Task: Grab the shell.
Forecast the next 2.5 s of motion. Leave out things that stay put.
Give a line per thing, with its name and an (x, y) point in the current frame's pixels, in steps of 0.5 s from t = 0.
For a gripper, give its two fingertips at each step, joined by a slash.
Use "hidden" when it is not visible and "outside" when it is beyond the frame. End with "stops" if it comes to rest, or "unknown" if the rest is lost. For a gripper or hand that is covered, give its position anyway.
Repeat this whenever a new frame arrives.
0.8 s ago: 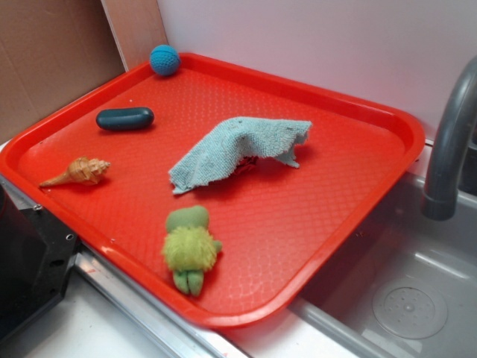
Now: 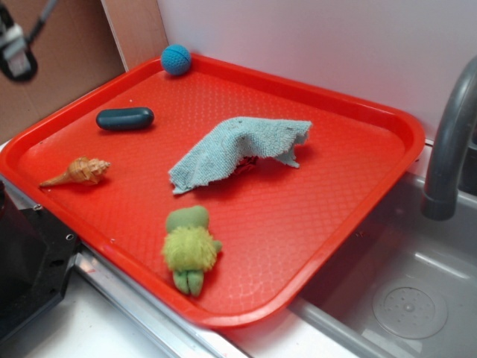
tan spiral seashell: (81, 172) (84, 170) (90, 168) (94, 167) stops
robot's right gripper: (8, 48)/(31, 65) (61, 141)/(79, 168) (86, 171)/(97, 203) (95, 153)/(107, 184) (128, 145)/(139, 175) (120, 160)/(129, 181)

